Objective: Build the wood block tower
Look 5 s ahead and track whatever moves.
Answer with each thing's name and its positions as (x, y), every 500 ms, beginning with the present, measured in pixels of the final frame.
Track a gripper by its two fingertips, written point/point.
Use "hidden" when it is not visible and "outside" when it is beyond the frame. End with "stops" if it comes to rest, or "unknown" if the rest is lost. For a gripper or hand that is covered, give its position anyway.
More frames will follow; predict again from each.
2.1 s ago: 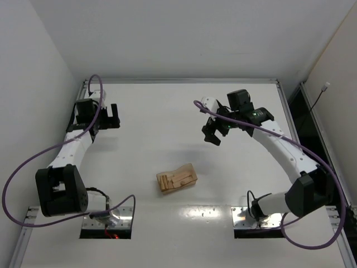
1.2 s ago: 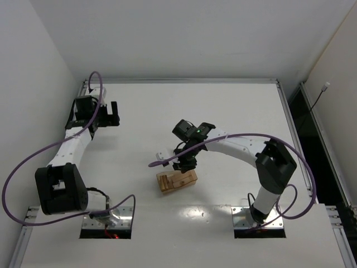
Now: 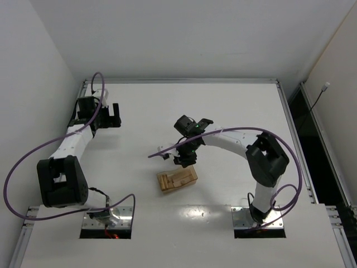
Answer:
translucent amber plastic container: (177, 178) (178, 170) (179, 146) (183, 119) (178, 124) (170, 135) (172, 131) (173, 127) (171, 124) (172, 122) (184, 102)
long wood block with dark marking: (182, 176) (182, 169) (183, 146) (183, 116) (176, 125) (168, 135) (170, 132) hidden hidden hidden (179, 143)
long wood block: (183, 181) (183, 173) (184, 150) (184, 123) (176, 127) (167, 137) (168, 134) (173, 143) hidden hidden (177, 150)
long wood block: (166, 181) (166, 173) (167, 145) (174, 117) (169, 124) (159, 136) hidden hidden hidden hidden (169, 149)
long wood block: (180, 178) (180, 171) (181, 148) (181, 120) (175, 124) (167, 133) (170, 129) (170, 127) (169, 146) (170, 173) (170, 173)
thick wood block: (162, 183) (163, 174) (164, 145) (171, 116) (165, 124) (156, 138) (160, 146) (162, 152) stops
wood cube with dark marking: (171, 184) (171, 176) (171, 149) (176, 121) (170, 124) (160, 132) (162, 129) (162, 126) (158, 132) (152, 143) (146, 145)
plain wood cube: (170, 179) (171, 171) (172, 145) (178, 113) (171, 123) (162, 133) (165, 130) (166, 127) (164, 130) (158, 136) (151, 141)
tiny wood piece: (183, 183) (183, 175) (184, 152) hidden hidden hidden (159, 158) (164, 172) stops
robot's right gripper: (183, 167)/(181, 163) (184, 165)/(184, 165) (190, 143)/(190, 143) (195, 118)/(195, 118) (190, 127)/(190, 127) (177, 132)/(177, 132) (179, 129)/(179, 129) (179, 125)/(179, 125) (176, 120)/(176, 120) (177, 118)/(177, 118) (182, 109)/(182, 109)

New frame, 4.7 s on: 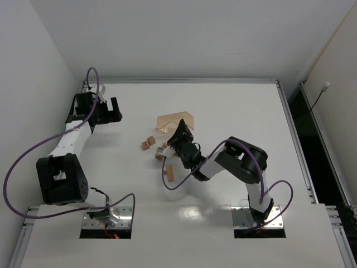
translucent amber plastic container: (175, 122) (192, 85) (219, 95) (243, 100) (254, 100) (259, 102) stops
robot's left gripper: (105, 118)/(122, 116) (105, 118)/(122, 116) (107, 119)/(124, 117) (110, 120)/(126, 119) (113, 122)/(128, 120) (113, 120)/(128, 119) (112, 123)/(128, 123) stops
robot's right gripper: (181, 121)/(181, 121) (202, 86)/(202, 86) (226, 76)/(226, 76) (251, 105)/(251, 105) (266, 102)/(266, 102) (257, 108)/(267, 108) (233, 107)/(243, 100) (193, 152)/(197, 135) (179, 153)/(187, 138) (177, 153)/(186, 139) (175, 156)/(184, 142)

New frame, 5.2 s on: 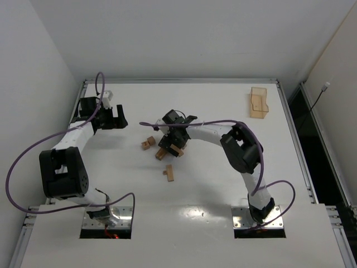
long wood block with dark marking: (179, 143) (183, 141) (188, 139) (194, 133) (192, 131) stops
long wood block: (177, 150) (181, 145) (184, 142) (188, 134) (187, 131) stops
robot's right gripper: (174, 154)/(183, 140) (178, 147)/(184, 139) (182, 145)/(187, 141) (187, 134)/(194, 132) (185, 131)/(192, 130) (181, 129)/(194, 128) (176, 120)/(182, 110) (173, 146)/(173, 137) (169, 143)/(170, 135) (168, 147)/(168, 139) (167, 142)/(167, 142)

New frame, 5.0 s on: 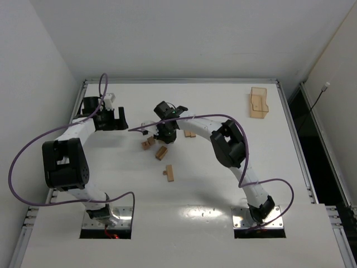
long wood block: (166, 142) (177, 140) (187, 148) (190, 161) (185, 167) (180, 172) stops
robot's left gripper: (113, 127)/(128, 126) (111, 125)/(127, 123) (108, 124)/(125, 121) (109, 124)/(126, 122) (113, 124)/(129, 122) (114, 127)/(130, 125) (132, 132)/(150, 137) (137, 138)/(154, 145) (130, 136)/(147, 140) (124, 133)/(140, 134) (121, 137)/(138, 136)
robot's right gripper: (167, 142)/(167, 142) (182, 128)/(183, 128) (188, 156)/(189, 156) (186, 162)/(187, 162) (184, 169)/(188, 172) (179, 156)/(188, 158) (186, 148)/(197, 141) (196, 151)/(199, 137) (203, 161)/(192, 150) (205, 169)/(193, 161) (177, 154)/(171, 143)

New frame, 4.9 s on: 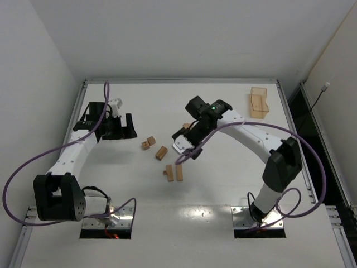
long wood block: (180, 173) (180, 173) (180, 173) (180, 173) (180, 173) (179, 172) (178, 172) (178, 172) (179, 172) (179, 169) (180, 156)
long wood block: (170, 173) (170, 173) (170, 173) (170, 173) (170, 173) (170, 173) (170, 173) (170, 173) (172, 172) (174, 170) (175, 157)
robot's left gripper: (121, 136)/(138, 135) (119, 136)/(137, 135) (110, 134)/(129, 132) stops
robot's right gripper: (183, 158)/(174, 148) (171, 146)/(178, 143) (164, 156)/(181, 151) (168, 161)/(186, 156) (167, 174)/(182, 168) (170, 180)/(185, 175) (163, 178)/(179, 173) (166, 177)/(180, 173) (170, 175)/(182, 172) (173, 174)/(180, 172) (171, 156)/(179, 154)

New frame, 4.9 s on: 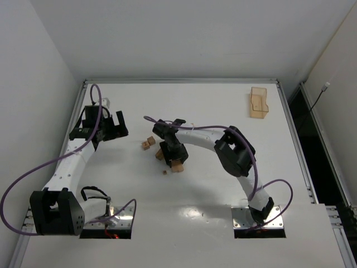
long wood block: (179, 164) (187, 129) (197, 123) (195, 123) (195, 123) (191, 126) (193, 127) stops
long wood block: (174, 165) (181, 129) (192, 123) (190, 123) (190, 124) (186, 127) (188, 128) stops
robot's right gripper: (172, 166)/(180, 163) (179, 129)/(188, 127) (188, 123)/(195, 123) (187, 125)/(194, 124) (187, 125)/(194, 124) (183, 129)/(190, 128) (186, 130)/(193, 129) (186, 131)/(193, 130) (186, 131)/(193, 130) (181, 134)/(197, 131) (184, 115)/(201, 110)

